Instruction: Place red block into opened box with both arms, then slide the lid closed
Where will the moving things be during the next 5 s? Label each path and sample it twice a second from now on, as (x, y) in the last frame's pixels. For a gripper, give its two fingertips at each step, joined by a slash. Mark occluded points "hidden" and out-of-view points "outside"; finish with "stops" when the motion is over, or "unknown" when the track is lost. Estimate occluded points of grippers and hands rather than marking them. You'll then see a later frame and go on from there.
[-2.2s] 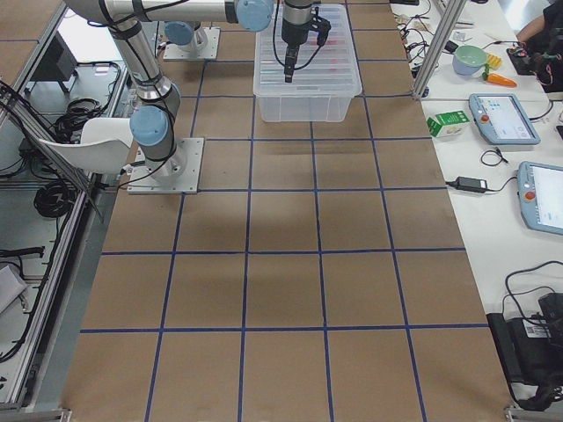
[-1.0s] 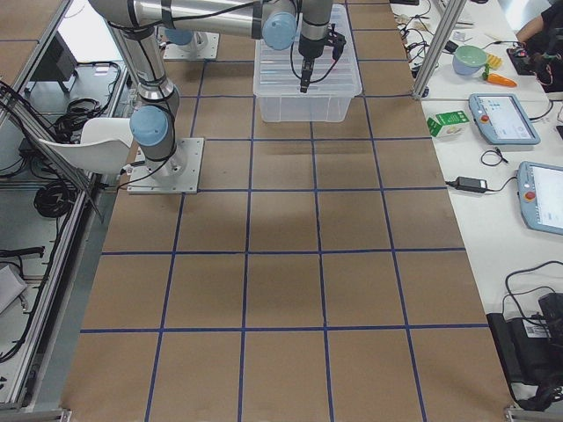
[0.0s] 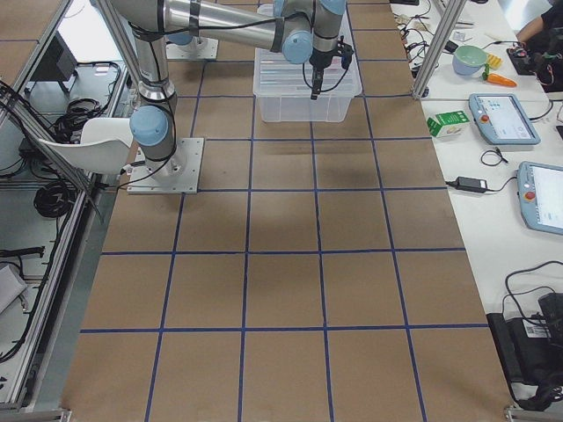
clear plastic lid: (305, 48) (305, 48) (305, 48) (305, 49) (306, 51) (306, 54) (307, 59) (308, 65) (309, 69) (309, 71) (309, 74)
robot's left gripper: outside outside outside outside outside outside outside/(302, 6) (296, 6)/(302, 14) (298, 12)/(304, 20) (299, 16)/(306, 23) (301, 17)/(308, 24)
robot's right gripper: (315, 82)/(314, 99) (315, 87)/(314, 104) (317, 90)/(316, 106) (316, 91)/(316, 108) (317, 94)/(317, 111) (318, 100)/(319, 117) (321, 106)/(321, 123) (323, 115)/(324, 133) (323, 119)/(324, 137) (322, 122)/(325, 140) (323, 125)/(326, 144)

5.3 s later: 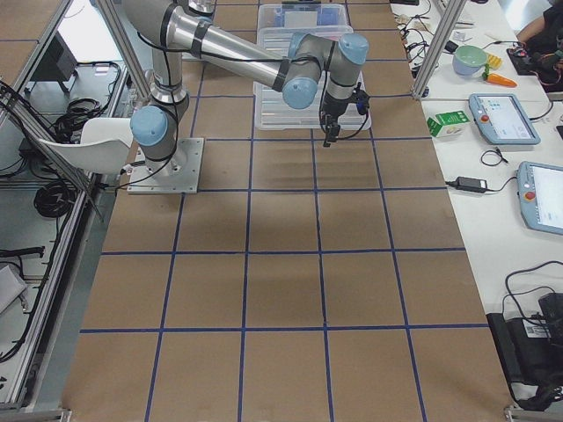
robot's left gripper: (302, 17)/(309, 24) (302, 19)/(308, 25) (306, 14)/(308, 17) outside/(310, 2) outside outside (309, 4)/(310, 8) (307, 19)/(308, 23) (307, 23)/(308, 27) (305, 28)/(305, 32) (302, 30)/(303, 34)
robot's right gripper: (323, 127)/(326, 146) (323, 128)/(326, 147) (323, 130)/(326, 149) (325, 127)/(327, 146) (326, 122)/(329, 141) (320, 112)/(323, 131) (315, 103)/(317, 122) (314, 101)/(317, 120) (314, 102)/(316, 121) (313, 105)/(316, 124) (313, 107)/(317, 126)

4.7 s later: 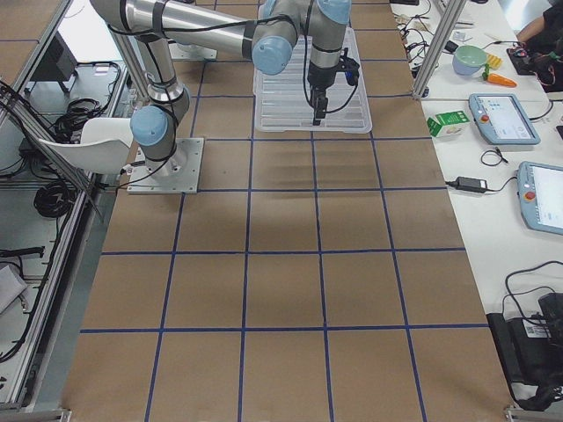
robot's left gripper: (304, 29)/(304, 33) (301, 32)/(301, 36) (300, 34)/(300, 38) (299, 34)/(300, 40) (302, 28)/(303, 35) (305, 8)/(307, 17) outside stops
robot's right gripper: (313, 106)/(316, 124) (314, 109)/(318, 128) (323, 114)/(327, 133) (332, 120)/(336, 139) (337, 124)/(341, 142) (343, 130)/(348, 149) (342, 135)/(347, 153) (339, 135)/(344, 154) (338, 135)/(342, 154) stops

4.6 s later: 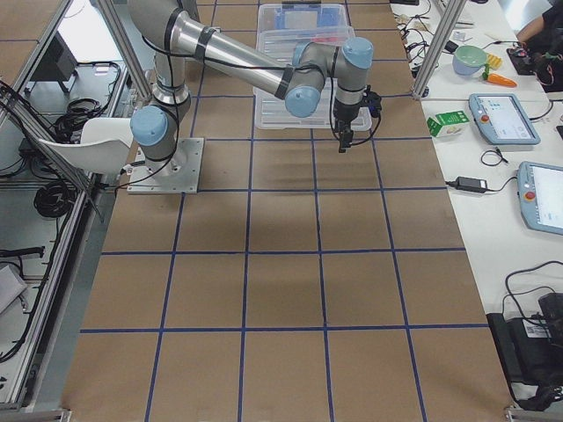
clear plastic lid: (310, 76) (309, 74) (309, 73) (308, 69) (308, 66) (307, 64) (307, 62) (307, 60) (307, 58) stops
robot's right gripper: (337, 132)/(342, 151) (337, 131)/(341, 150) (335, 128)/(339, 148) (333, 126)/(338, 145) (332, 122)/(336, 142) (331, 122)/(335, 141) (330, 121)/(335, 139) (329, 117)/(334, 136) (329, 116)/(334, 134) (328, 114)/(333, 132) (327, 110)/(333, 129)

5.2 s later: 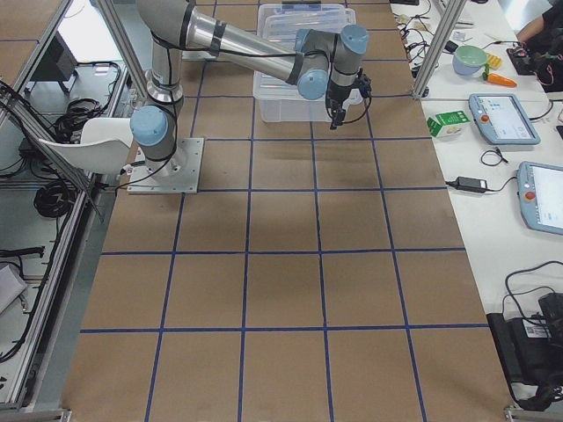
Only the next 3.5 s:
robot's right gripper: (327, 109)/(332, 128) (329, 108)/(334, 126) (328, 105)/(334, 123) (326, 101)/(331, 119) (313, 84)/(315, 102) (299, 68)/(298, 86) (296, 63)/(295, 81) (296, 63)/(295, 80)

